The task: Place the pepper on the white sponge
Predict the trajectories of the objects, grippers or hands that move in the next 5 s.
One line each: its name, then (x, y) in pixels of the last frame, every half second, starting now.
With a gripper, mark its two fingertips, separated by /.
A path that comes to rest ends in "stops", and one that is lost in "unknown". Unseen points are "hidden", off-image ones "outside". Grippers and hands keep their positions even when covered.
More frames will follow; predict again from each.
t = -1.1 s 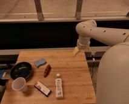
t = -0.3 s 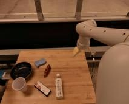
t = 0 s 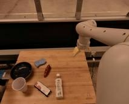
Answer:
robot's right gripper: (74, 57)/(87, 52) (74, 57)/(87, 52) (74, 57)/(87, 52) (70, 59)/(82, 54) (63, 60)/(76, 55) (53, 61)/(66, 56) (51, 62)/(64, 57) (49, 65)/(61, 59) (42, 71)/(54, 64) (40, 74)/(51, 66) (40, 73)/(51, 67)

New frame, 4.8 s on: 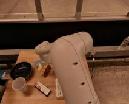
dark red pepper: (47, 71) (47, 71) (47, 71) (46, 69) (45, 65) (44, 58) (39, 57) (37, 60) (38, 61) (37, 61) (40, 60)
robot's right gripper: (40, 73)/(51, 66) (41, 74)/(52, 69) (44, 74)/(48, 71) (46, 72)/(47, 72) (47, 68)/(47, 67) (46, 61)/(46, 61) (41, 60)/(42, 60) (39, 62)/(39, 61) (39, 63)/(39, 63) (39, 62)/(39, 62) (39, 62)/(42, 61)

